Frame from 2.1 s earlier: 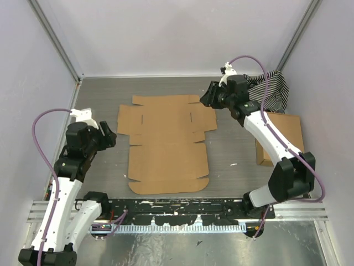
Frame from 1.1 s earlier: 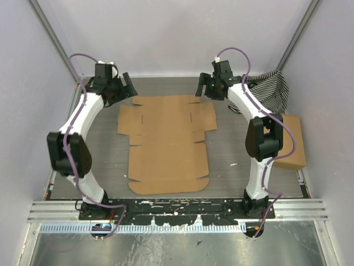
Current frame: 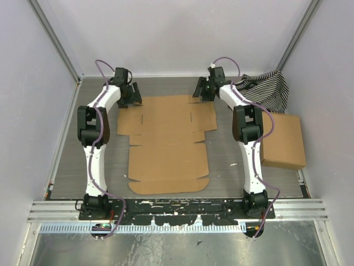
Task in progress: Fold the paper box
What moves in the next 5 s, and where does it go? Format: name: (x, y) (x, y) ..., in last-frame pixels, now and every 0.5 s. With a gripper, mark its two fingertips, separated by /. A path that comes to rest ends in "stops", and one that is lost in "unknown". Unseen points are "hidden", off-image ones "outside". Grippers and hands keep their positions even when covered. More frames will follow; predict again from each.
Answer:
robot's left gripper: (128, 107)/(140, 103) (130, 107)/(140, 103) (132, 106)/(140, 104) (138, 106)/(146, 103) (141, 106)/(150, 104) (141, 100)/(150, 98) (142, 99)/(152, 98) (145, 94)/(155, 93) (125, 88)/(135, 85) (132, 95)/(142, 92) (140, 98)/(149, 95)
robot's right gripper: (193, 97)/(202, 99) (192, 97)/(198, 99) (194, 99)/(196, 100) (187, 96)/(190, 96) (182, 96)/(189, 98) (181, 93)/(188, 94) (179, 97)/(186, 99) stops

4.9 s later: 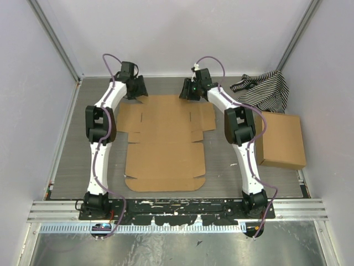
brown cardboard box blank: (165, 142) (165, 142) (165, 142) (166, 144) (166, 144) (166, 144) (166, 144) (169, 143) (172, 143) stops
robot's left gripper: (138, 98)/(147, 95) (149, 95)/(159, 93) (149, 99)/(158, 96) (130, 96)/(143, 91) (122, 135)/(135, 129) (123, 145)/(135, 138) (128, 142)/(139, 137) (133, 141)/(144, 136) (144, 135)/(155, 131) (151, 135)/(161, 131) (144, 125)/(156, 121)
robot's right gripper: (179, 98)/(186, 99) (179, 98)/(186, 99) (179, 99)/(187, 100) (191, 94)/(201, 96) (200, 131)/(211, 133) (196, 135)/(206, 137) (193, 135)/(202, 137) (191, 133)/(200, 134) (186, 133)/(194, 134) (184, 136)/(192, 137) (188, 126)/(198, 126)

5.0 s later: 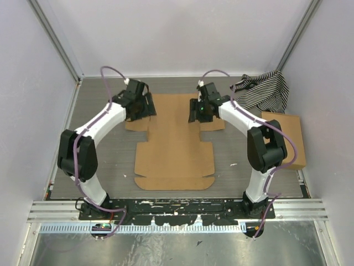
brown cardboard box blank: (174, 142) (174, 142) (174, 142) (174, 142) (174, 141) (175, 139) (179, 141) (183, 143) stops
robot's left gripper: (141, 118)/(154, 115) (125, 103)/(135, 98) (140, 86)/(150, 81) (143, 93)/(152, 89) (150, 94)/(150, 94) (145, 90)/(145, 90) (143, 90)/(143, 90) (153, 98)/(153, 98) stops
robot's right gripper: (190, 121)/(201, 121) (218, 99)/(229, 103) (213, 107)/(223, 110) (214, 104)/(223, 107) (211, 105)/(220, 108) (212, 104)/(222, 107) (216, 91)/(227, 92) (216, 92)/(228, 91) (221, 90)/(233, 88) (221, 95)/(234, 92) (218, 101)/(229, 98)

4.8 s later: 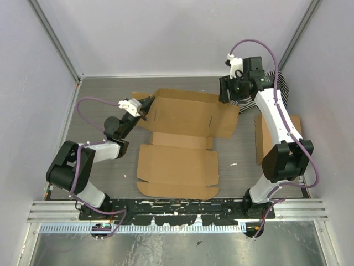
brown cardboard box blank: (182, 142) (182, 142) (182, 142) (182, 140) (181, 139) (181, 139) (179, 140) (179, 140) (178, 140) (175, 141) (164, 130)
robot's left gripper: (153, 95)/(153, 95) (153, 96)/(153, 96) (151, 94)/(154, 95) (145, 79)/(150, 81) (149, 93)/(152, 94) (149, 96)/(152, 97) (142, 96)/(150, 98) (143, 93)/(147, 94) (146, 98)/(150, 99) (146, 99)/(146, 99) (136, 91)/(136, 91)
robot's right gripper: (220, 100)/(232, 96) (216, 102)/(221, 101) (214, 104)/(214, 104) (212, 100)/(212, 99) (209, 97)/(209, 97) (208, 97)/(209, 97) (207, 98)/(208, 98) (207, 98)/(207, 98) (206, 99)/(207, 99) (200, 99)/(210, 98) (237, 82)/(246, 84)

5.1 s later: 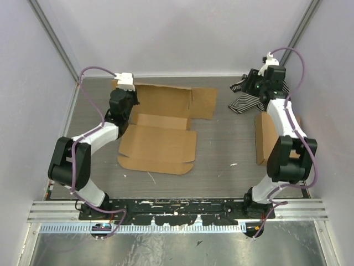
brown cardboard box blank: (160, 126) (161, 128) (160, 131) (159, 140) (157, 140) (155, 131) (156, 131) (157, 130) (158, 130) (160, 129) (163, 125)
robot's left gripper: (135, 88)/(135, 88) (135, 96)/(135, 96) (135, 96)/(135, 96) (134, 103)/(134, 103) (136, 102)/(136, 102) (139, 91)/(139, 91) (139, 92)/(139, 92) (141, 93)/(141, 93) (142, 92)/(142, 92) (144, 92)/(144, 92) (149, 90)/(149, 90)
robot's right gripper: (241, 86)/(249, 88) (213, 106)/(219, 106) (203, 109)/(209, 108) (197, 114)/(201, 112) (196, 118)/(199, 115) (190, 118)/(195, 115) (189, 121)/(195, 118) (186, 120)/(193, 117) (185, 120)/(195, 116) (187, 120)/(199, 116) (194, 116)/(200, 115)

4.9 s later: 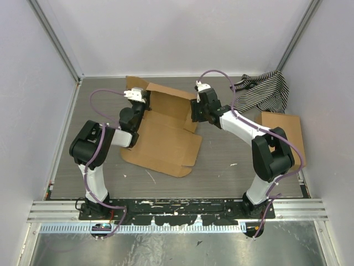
brown cardboard box blank: (162, 126) (169, 118) (173, 115) (174, 115) (177, 115) (178, 115) (179, 115) (179, 114) (186, 115) (188, 117) (189, 117)
robot's left gripper: (148, 90)/(148, 90) (148, 85)/(148, 85) (151, 86)/(151, 86) (154, 86)/(154, 86) (155, 87)/(155, 87) (155, 88)/(155, 88) (155, 90)/(156, 90) (126, 72)/(140, 72) (118, 89)/(129, 88) (128, 88)/(138, 88) (140, 97)/(148, 99)
robot's right gripper: (193, 117)/(200, 116) (196, 101)/(202, 100) (195, 100)/(205, 98) (196, 107)/(206, 104) (201, 108)/(207, 107) (201, 106)/(207, 106) (207, 104)/(207, 104) (209, 105)/(209, 105) (214, 104)/(215, 104) stops

